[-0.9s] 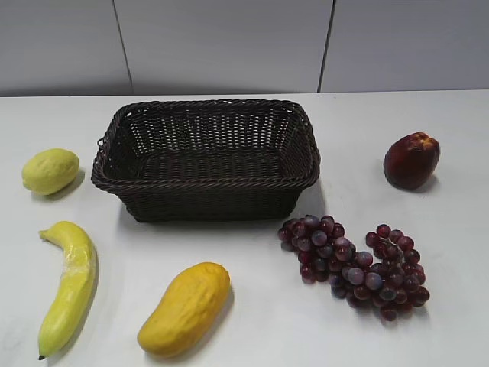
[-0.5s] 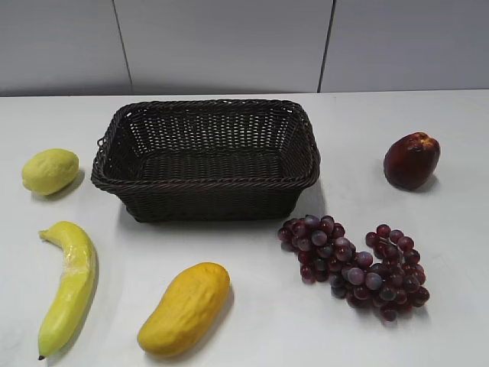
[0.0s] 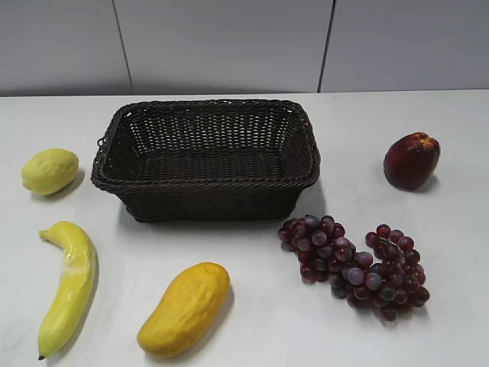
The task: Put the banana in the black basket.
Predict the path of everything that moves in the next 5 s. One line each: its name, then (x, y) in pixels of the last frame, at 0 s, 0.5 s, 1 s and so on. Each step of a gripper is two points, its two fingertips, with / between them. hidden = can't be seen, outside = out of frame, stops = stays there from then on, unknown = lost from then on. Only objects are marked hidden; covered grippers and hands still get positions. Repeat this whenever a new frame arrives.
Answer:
yellow banana: (72, 287) (72, 287) (72, 287) (72, 287) (72, 287) (72, 287) (71, 288) (70, 288) (48, 284) (17, 232) (35, 112)
robot's left gripper: outside outside outside outside/(21, 269) (14, 285)/(65, 296) (47, 268)/(95, 279) (52, 271)/(99, 279) (65, 277)/(105, 283) (49, 289)/(80, 296) outside/(35, 267) (14, 96)/(53, 101)

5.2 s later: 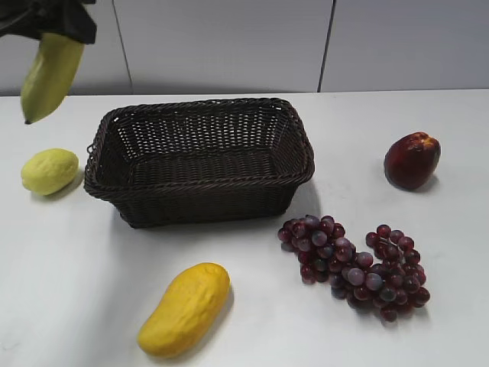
yellow banana: (61, 49) (139, 62) (186, 120) (200, 159) stops
robot's left gripper: (57, 34)/(93, 38) (154, 55)/(182, 64) (178, 106)/(209, 119) (166, 95)/(206, 111) (82, 74)/(131, 93) outside/(2, 88) outside outside stops

